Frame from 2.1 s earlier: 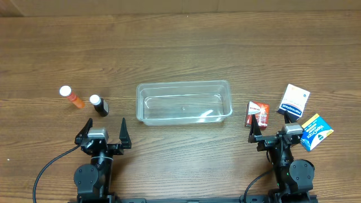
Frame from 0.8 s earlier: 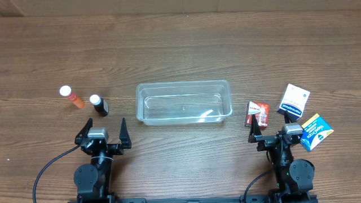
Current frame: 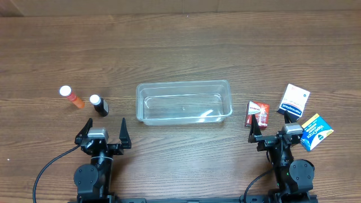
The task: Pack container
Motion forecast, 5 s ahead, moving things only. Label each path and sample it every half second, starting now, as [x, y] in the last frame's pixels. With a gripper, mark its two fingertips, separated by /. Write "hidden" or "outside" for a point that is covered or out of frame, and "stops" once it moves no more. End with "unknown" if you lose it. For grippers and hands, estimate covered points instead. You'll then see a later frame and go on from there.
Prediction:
dark bottle with white cap: [99, 105] [99, 105] hidden [99, 105] [99, 105] [116, 100] [140, 91] [150, 99] stops
robot's left gripper: [92, 120]/[123, 120] [91, 122]/[120, 119] [80, 109]/[112, 101] [83, 112]/[113, 101] [81, 105]/[109, 97] [93, 102]/[101, 101] [126, 82]/[135, 82] [147, 93]/[154, 93] [140, 95]/[155, 94] [39, 96]/[68, 77] [62, 103]/[85, 91]
robot's right gripper: [252, 119]/[282, 113] [253, 117]/[284, 112] [256, 97]/[288, 93] [251, 109]/[282, 106] [247, 111]/[276, 108] [246, 111]/[276, 108] [253, 108]/[283, 107] stops

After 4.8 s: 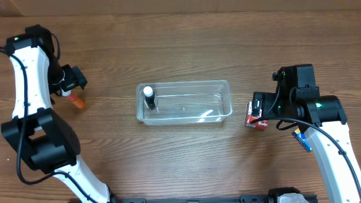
orange tube with white cap: [72, 97] [76, 95] [100, 88] [132, 100] [147, 110] stops
white Hansaplast box: hidden hidden hidden hidden hidden hidden hidden [294, 101] [294, 99] [293, 99] [256, 81]
robot's left gripper: [56, 102]/[82, 88] [69, 99]/[79, 94] [80, 94]/[84, 92] [141, 107]/[146, 107] [146, 113]/[150, 113] [140, 106]/[157, 105] [92, 81]/[124, 72] [83, 83]/[114, 71] stops
robot's right gripper: [253, 110]/[283, 109] [253, 110]/[283, 109] [253, 110]/[283, 109] [253, 110]/[283, 109] [253, 109]/[283, 109] [253, 110]/[283, 109] [279, 87]/[312, 95] [278, 99]/[303, 110] [276, 103]/[300, 113] [279, 103]/[297, 110] [250, 89]/[269, 88]

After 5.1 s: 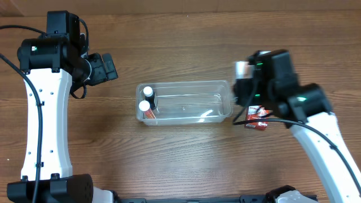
white Hansaplast box: [247, 76] [216, 98] [210, 103] stops
blue and yellow VapoDrops box: hidden [313, 132] [313, 132] [313, 132] [312, 133] [312, 134] [304, 128] [253, 85] [186, 98] [187, 103] [187, 104]
robot's right gripper: [233, 95]/[252, 91] [201, 112]/[226, 105] [255, 72]/[287, 80] [316, 120]/[335, 143] [307, 123]/[327, 144] [302, 126]/[321, 147] [302, 128]/[315, 144] [240, 87]/[262, 90] [177, 103]/[197, 99] [181, 103]/[208, 98] [257, 85]/[288, 91]

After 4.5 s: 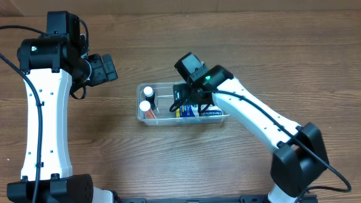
red medicine box: [257, 115] [255, 115] [253, 116] [252, 116] [252, 117] [252, 117] [253, 117] [259, 117] [275, 127] stops
robot's right gripper: [181, 103]/[208, 98] [257, 85]/[288, 91] [246, 114]/[272, 118] [244, 120]/[270, 123] [252, 102]/[281, 106] [248, 113]/[275, 115] [247, 115]/[275, 117] [257, 116]/[285, 120] [265, 121]/[294, 129] [265, 113]/[292, 122] [259, 121]/[285, 128]

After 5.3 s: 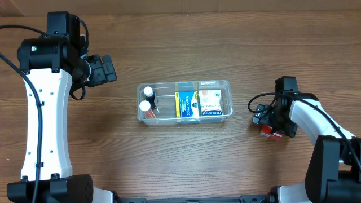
red medicine box: [274, 126] [253, 114] [232, 101] [214, 94] [213, 99] stops
robot's left gripper: [81, 86]/[112, 75] [81, 86]/[112, 76] [81, 86]/[112, 75] [81, 86]/[112, 76] [81, 86]/[112, 75] [83, 79]/[115, 69] [94, 107]/[128, 105] [95, 134]/[127, 131] stops
robot's right gripper: [257, 126]/[282, 133] [261, 125]/[278, 130] [236, 80]/[256, 80] [204, 100]/[223, 97] [202, 94]/[229, 88] [255, 61]/[285, 65] [266, 99]/[299, 103] [268, 128]/[298, 134] [271, 125]/[302, 131] [261, 113]/[293, 109] [254, 118]/[283, 114]

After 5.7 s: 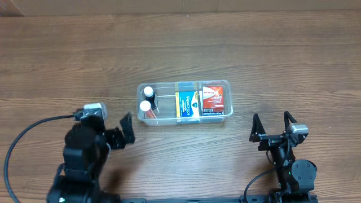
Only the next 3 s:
robot's left gripper: [97, 120]/[129, 117] [92, 109]/[124, 109] [88, 116]/[119, 114] [92, 121]/[122, 118] stops

